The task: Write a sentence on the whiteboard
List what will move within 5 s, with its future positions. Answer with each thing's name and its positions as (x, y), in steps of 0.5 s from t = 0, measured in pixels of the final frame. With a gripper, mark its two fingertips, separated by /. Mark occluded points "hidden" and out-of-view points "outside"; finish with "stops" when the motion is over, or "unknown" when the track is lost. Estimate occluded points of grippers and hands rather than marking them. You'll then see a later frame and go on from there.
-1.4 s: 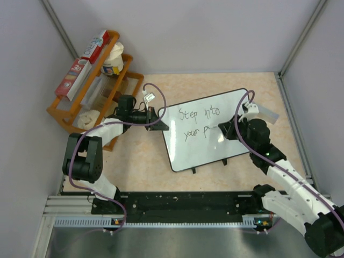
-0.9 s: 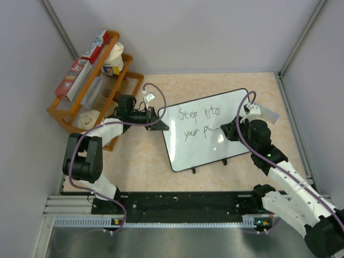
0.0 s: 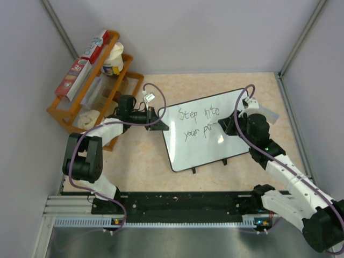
white marker with black cap: (225, 121) (226, 121) (228, 122) (228, 123) (227, 122) (228, 123) (229, 125) (229, 124) (229, 123) (230, 124) (231, 125)
robot's right gripper: (220, 120)/(221, 120) (222, 119)/(224, 119) (224, 119)/(226, 119) (224, 123)/(225, 123) (223, 121)/(224, 121) (224, 122)/(225, 122) (224, 124)/(226, 124) (225, 124)/(226, 124) (225, 121)/(226, 121) (226, 123)/(227, 123) (227, 124)/(228, 124)

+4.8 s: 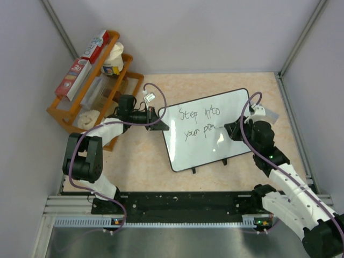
robot's right gripper: (226, 124)/(228, 125) (227, 123)/(228, 123) (227, 120)/(228, 120) (228, 119)/(229, 119) (231, 119)/(232, 119) (228, 122)/(229, 122) (228, 123)/(229, 123) (230, 122)/(231, 122) (230, 119)/(231, 120) (228, 120)/(229, 120) (228, 123)/(230, 123)

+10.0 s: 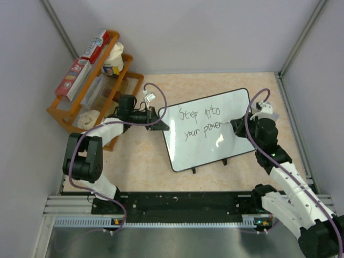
white marker with black cap: (237, 122) (238, 122) (239, 122) (241, 122) (239, 125) (234, 137) (227, 150) (221, 164) (217, 170) stops
robot's left gripper: (169, 129)/(169, 129) (169, 129)/(169, 129) (169, 129)/(169, 129) (164, 130)/(170, 135) (152, 121)/(164, 128) (137, 118)/(153, 122) (127, 124)/(144, 123) (129, 130)/(145, 126) (134, 126)/(149, 124) (135, 123)/(149, 121) (130, 122)/(146, 121)
robot's right gripper: (233, 120)/(234, 121) (233, 120)/(235, 121) (235, 121)/(236, 121) (237, 120)/(238, 120) (235, 123)/(236, 123) (224, 137)/(225, 137) (218, 157)/(219, 157) (218, 165)/(218, 165) (216, 170)/(220, 174) (213, 166)/(223, 174) (221, 137)/(236, 139)

